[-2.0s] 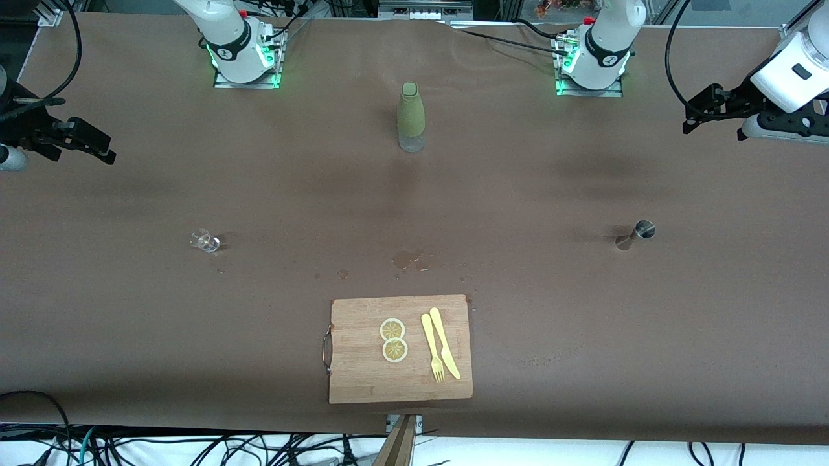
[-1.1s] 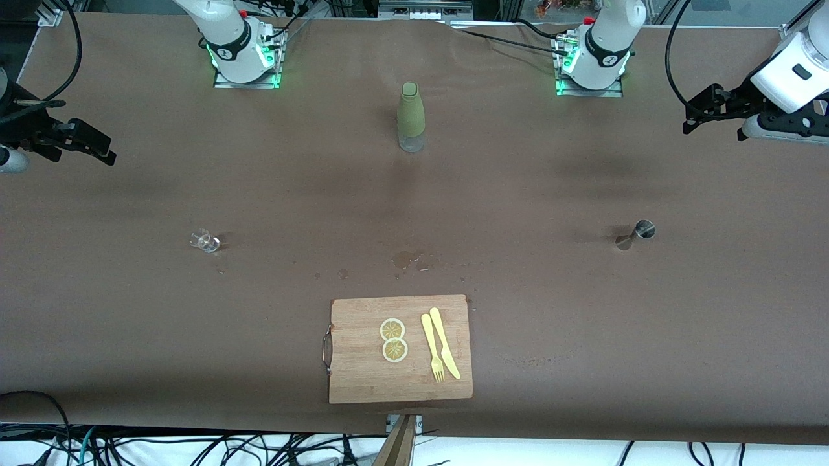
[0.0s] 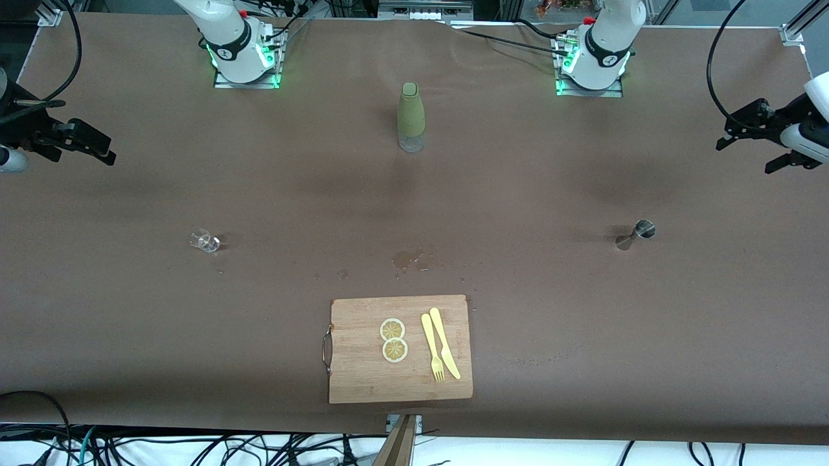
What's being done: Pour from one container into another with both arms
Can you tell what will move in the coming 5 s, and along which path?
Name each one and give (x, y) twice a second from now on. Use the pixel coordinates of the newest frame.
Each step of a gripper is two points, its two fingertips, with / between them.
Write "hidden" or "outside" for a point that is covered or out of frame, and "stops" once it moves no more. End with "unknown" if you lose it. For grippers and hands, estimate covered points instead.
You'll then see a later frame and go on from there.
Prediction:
steel jigger: (635, 234) (635, 234) (635, 234) (635, 234) (635, 234) (635, 234) (635, 234) (635, 234) (633, 234) (630, 234) (618, 234)
robot's left gripper: (720, 148)/(765, 169) (723, 160)/(761, 187) (721, 181)/(748, 215) (704, 202)/(721, 239) (679, 217)/(693, 251) (651, 220)/(662, 253) (635, 222)/(646, 255) (619, 224)/(628, 257) (611, 233)/(616, 251) (613, 241)/(614, 244) (598, 239)/(598, 242)
robot's right gripper: (59, 157)/(110, 161) (68, 156)/(118, 154) (78, 176)/(122, 153) (78, 191)/(108, 158) (107, 214)/(120, 178) (143, 237)/(149, 202) (166, 255)/(170, 220) (184, 262)/(188, 229) (199, 262)/(201, 229) (209, 262)/(209, 229) (213, 255)/(213, 236)

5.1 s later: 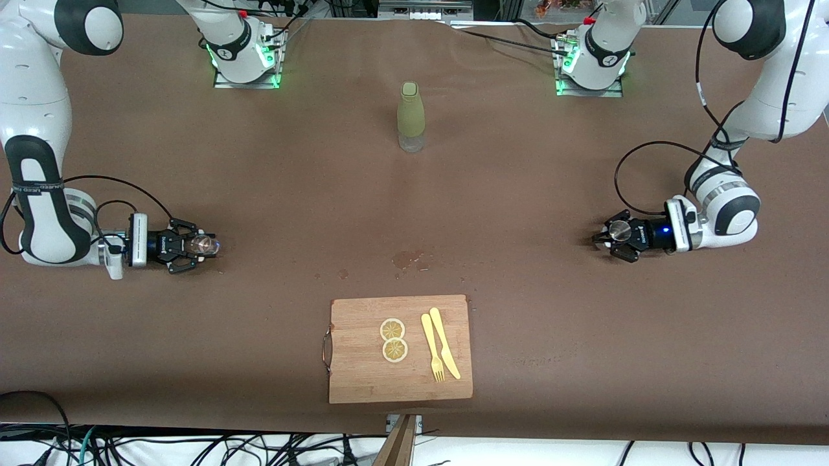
small clear glass beaker: (206, 245) (218, 254) (236, 271) (277, 272) (327, 260) (357, 259) (369, 254) (393, 240) (408, 234) (419, 229) (421, 230)
steel jigger: (613, 234) (580, 238) (541, 247) (503, 247) (463, 240) (442, 237) (423, 236) (420, 242) stops
robot's left gripper: (592, 239)/(593, 242) (557, 239)/(558, 243) (521, 250)/(521, 253) (484, 251)/(484, 255) (448, 244)/(448, 247) (430, 239)/(430, 242) (408, 237)/(408, 240) (406, 245)/(406, 248) stops
robot's right gripper: (214, 254)/(214, 237) (226, 261)/(225, 243) (244, 279)/(243, 260) (280, 280)/(281, 260) (325, 266)/(328, 246) (349, 266)/(356, 247) (358, 261)/(366, 243) (374, 253)/(382, 234) (381, 247)/(389, 229) (388, 242)/(395, 224) (387, 241)/(394, 223)

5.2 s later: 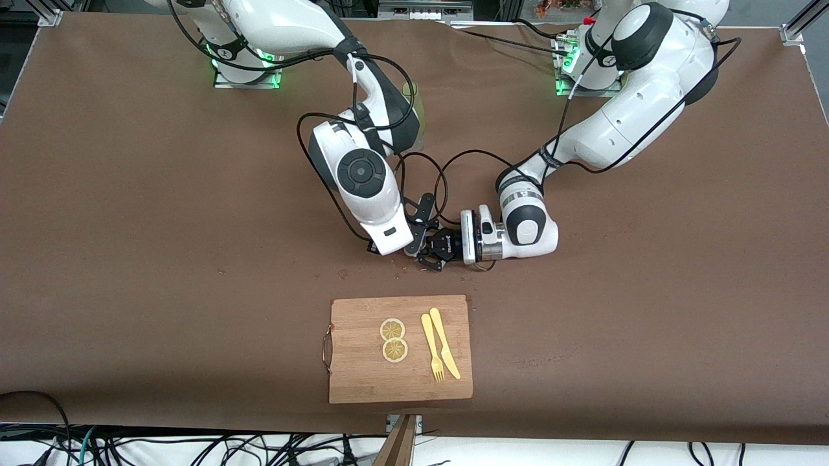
small clear glass beaker: (422, 230) (422, 230) hidden hidden hidden hidden hidden hidden (289, 269) (252, 257) (212, 245)
steel jigger: (422, 246) (422, 246) (422, 246) (421, 246) (421, 246) (421, 246) (427, 251) (438, 261) (449, 270) (507, 270) (574, 267)
robot's left gripper: (401, 247)/(401, 251) (401, 247)/(401, 250) (401, 247)/(401, 250) (400, 247)/(401, 250) (400, 247)/(401, 250) (400, 247)/(400, 250) (400, 247)/(400, 250) (403, 253)/(403, 256) (423, 271)/(423, 274) (490, 277)/(491, 280) (559, 265)/(559, 268)
robot's right gripper: (385, 242)/(392, 224) (382, 245)/(388, 227) (383, 244)/(389, 226) (386, 244)/(392, 225) (387, 244)/(393, 226) (388, 244)/(394, 226) (388, 247)/(396, 228) (351, 268)/(358, 248) (302, 280)/(307, 259) (255, 266)/(255, 246) (219, 255)/(219, 237)

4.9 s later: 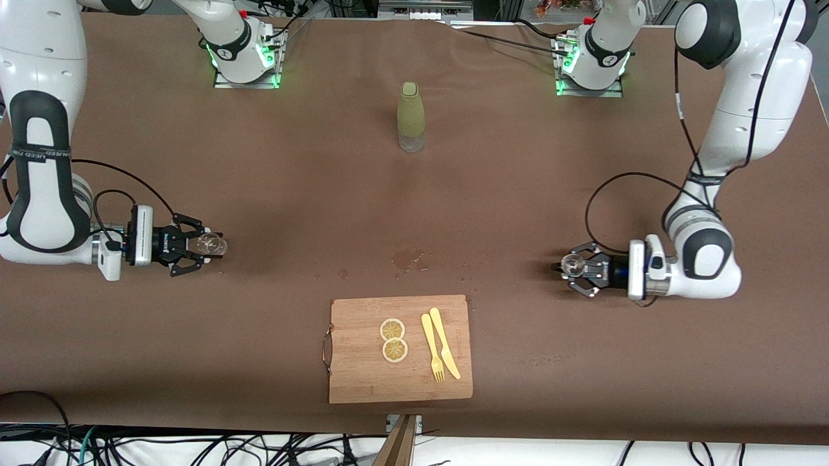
steel jigger: (567, 268) (628, 257) (632, 241) (629, 235) (626, 229) stops
robot's left gripper: (552, 266)/(551, 269) (611, 253)/(611, 257) (613, 240)/(613, 243) (611, 233)/(611, 236) (606, 230)/(606, 233) (612, 217)/(613, 240) (634, 211)/(635, 244) (673, 206)/(675, 242) (712, 199)/(718, 239) (716, 179)/(732, 219) (674, 161)/(705, 189)
robot's right gripper: (221, 256)/(221, 237) (217, 256)/(218, 239) (224, 257)/(224, 240) (222, 259)/(223, 242) (222, 260)/(223, 240) (206, 265)/(209, 233) (160, 252)/(162, 218) (126, 237)/(134, 199) (115, 218)/(145, 184) (135, 202)/(180, 185) (96, 168)/(148, 163)

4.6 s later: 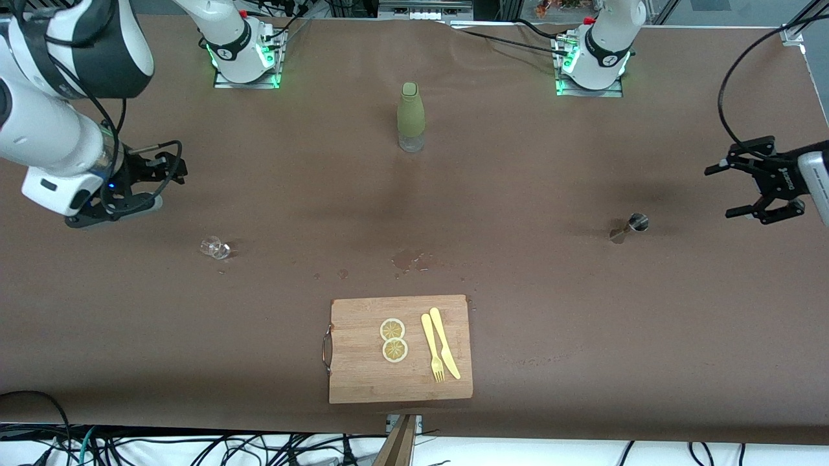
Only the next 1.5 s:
robot's left gripper: (707, 174)/(726, 213) (667, 160)/(704, 181) (689, 159)/(741, 171) (695, 147)/(750, 157)
robot's right gripper: (131, 193)/(178, 181) (79, 160)/(133, 159) (56, 151)/(109, 154) (52, 158)/(105, 162)

